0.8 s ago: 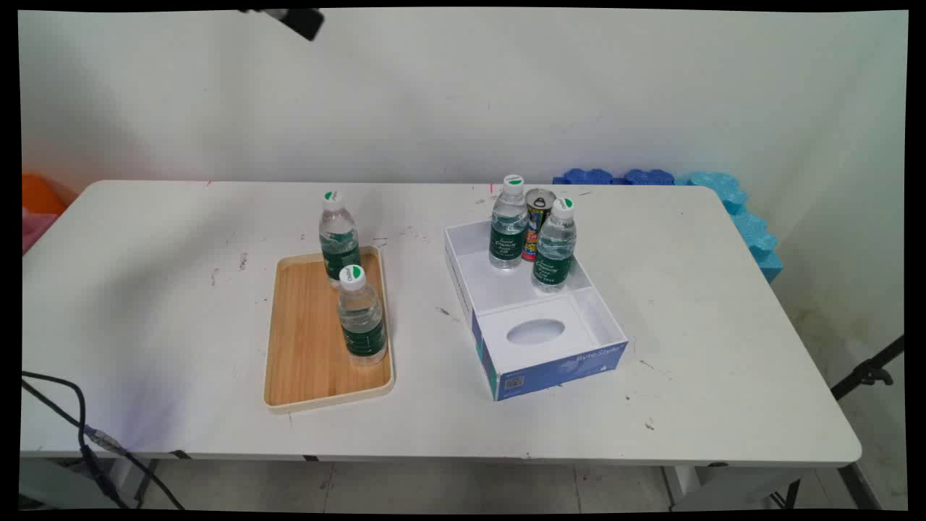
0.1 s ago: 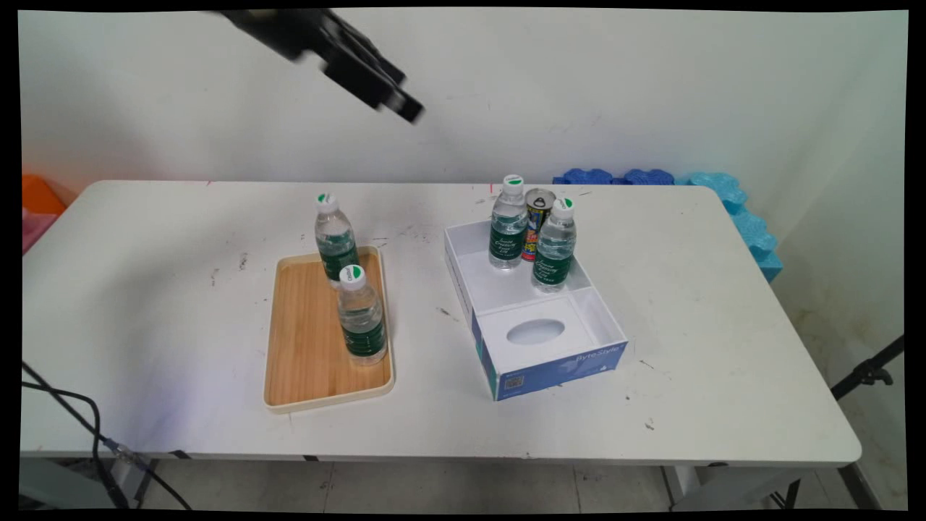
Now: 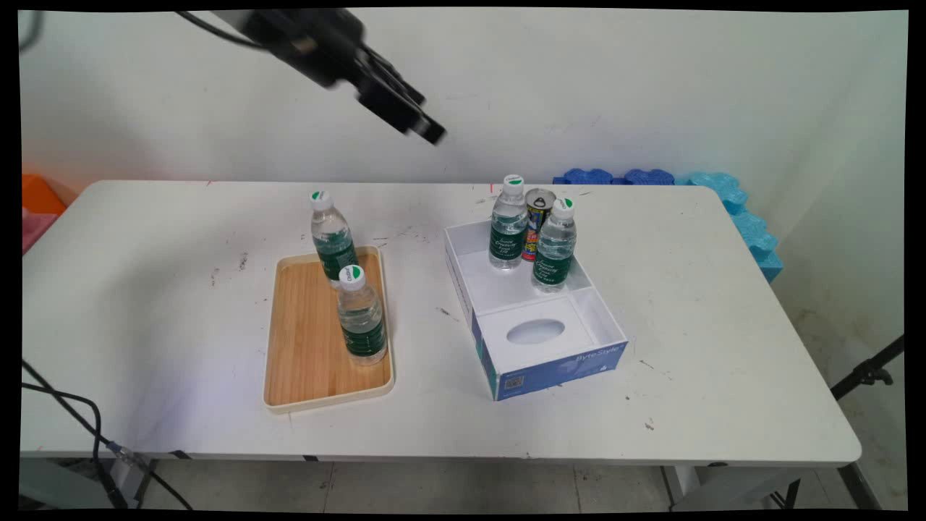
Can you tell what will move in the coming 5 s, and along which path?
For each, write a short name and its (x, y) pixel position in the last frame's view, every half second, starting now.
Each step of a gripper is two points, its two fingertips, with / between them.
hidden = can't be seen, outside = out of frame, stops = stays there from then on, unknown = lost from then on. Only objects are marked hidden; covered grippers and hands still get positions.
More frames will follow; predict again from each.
clear water bottle with green label: (508, 226) (508, 226) (508, 226) (512, 229) (515, 232) (515, 222) (486, 198) (431, 192) (360, 226) (312, 254) (293, 263)
robot gripper: (438, 139)/(421, 100) (473, 183)/(457, 152) (505, 223)/(489, 198) (516, 234)/(501, 209) (527, 246)/(514, 220) (521, 232)/(512, 215) (489, 209)/(481, 190) (430, 205)/(425, 182) (354, 241)/(356, 212) (302, 269)/(308, 237) (285, 277)/(290, 245)

